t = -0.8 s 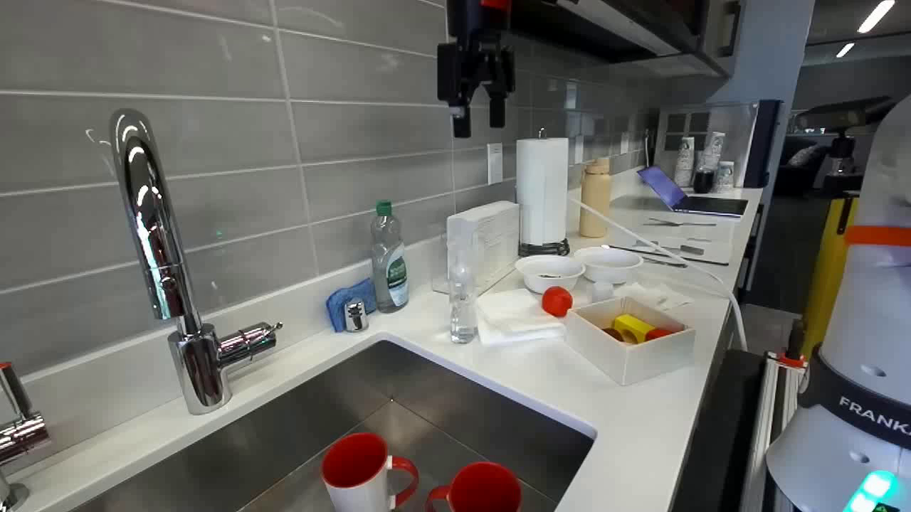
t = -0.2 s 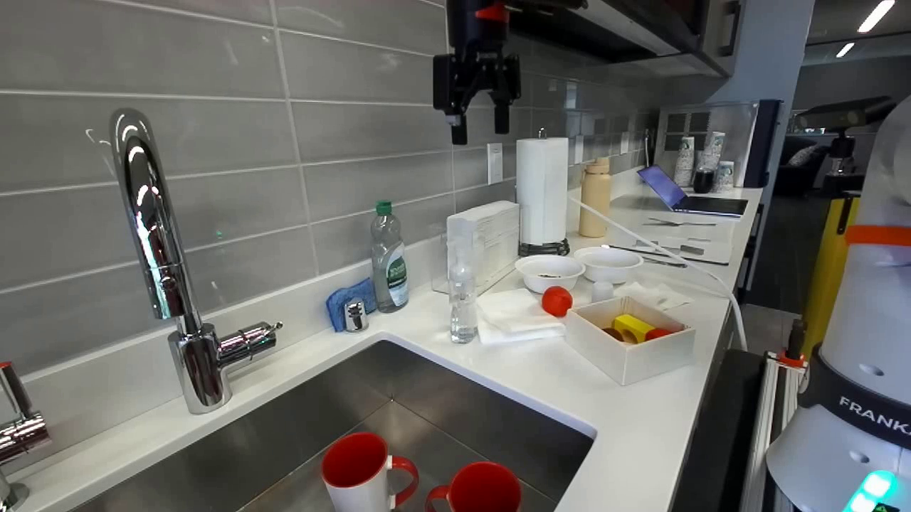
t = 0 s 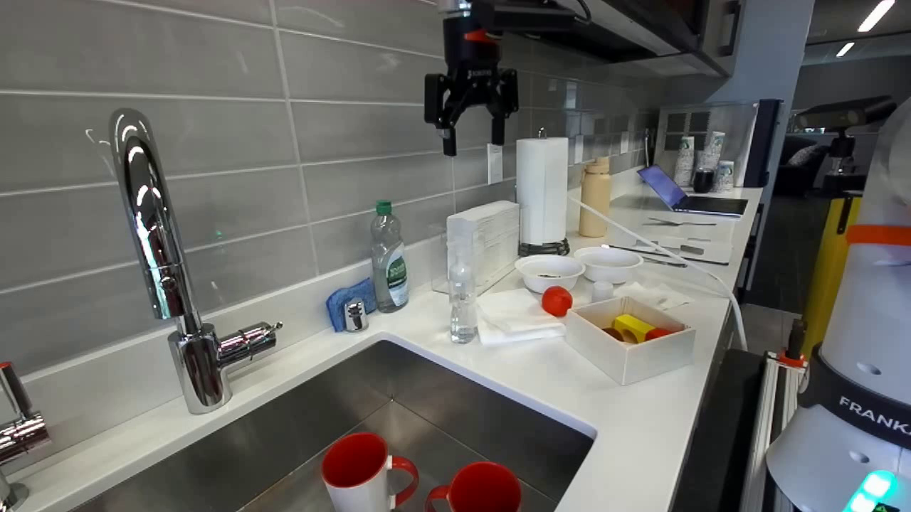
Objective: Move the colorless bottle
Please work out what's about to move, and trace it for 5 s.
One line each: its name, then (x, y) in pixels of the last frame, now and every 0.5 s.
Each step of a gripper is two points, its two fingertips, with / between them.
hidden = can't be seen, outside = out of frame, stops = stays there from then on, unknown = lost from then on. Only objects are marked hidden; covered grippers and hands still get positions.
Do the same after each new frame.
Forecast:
clear pump bottle: (463, 297) (463, 297) (463, 297) (460, 297) (457, 297) (457, 297) (457, 297) (453, 296) (449, 292) (441, 285) (430, 277)
gripper: (498, 144)/(454, 155) (503, 194)/(454, 204) (508, 229)/(457, 237) (499, 232)/(448, 235) (497, 233)/(447, 234) (495, 238)/(446, 237) (479, 252)/(432, 248) (462, 261)/(436, 259) (454, 259)/(446, 258) (450, 245)/(442, 244) (438, 245)/(430, 244)

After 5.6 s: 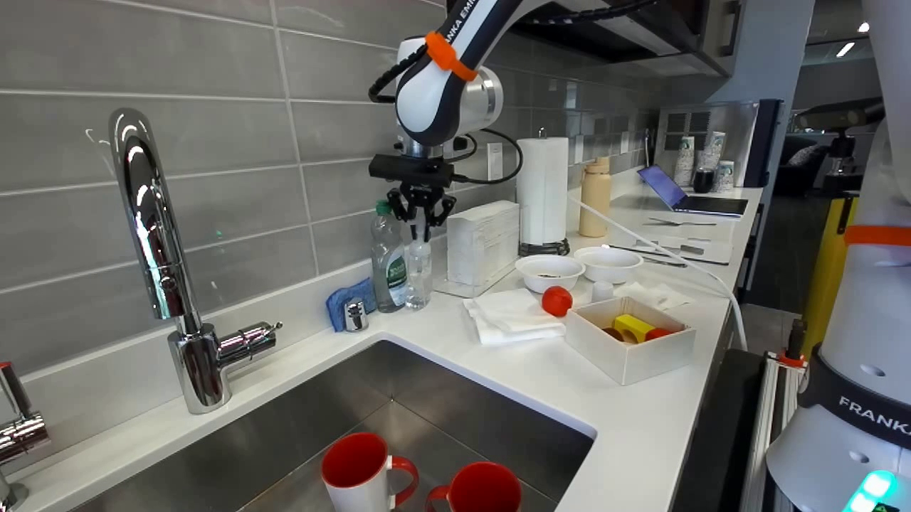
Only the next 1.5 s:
gripper: (426, 239)/(419, 238) (428, 239)/(413, 237) (437, 224)/(399, 218) (449, 194)/(408, 187)

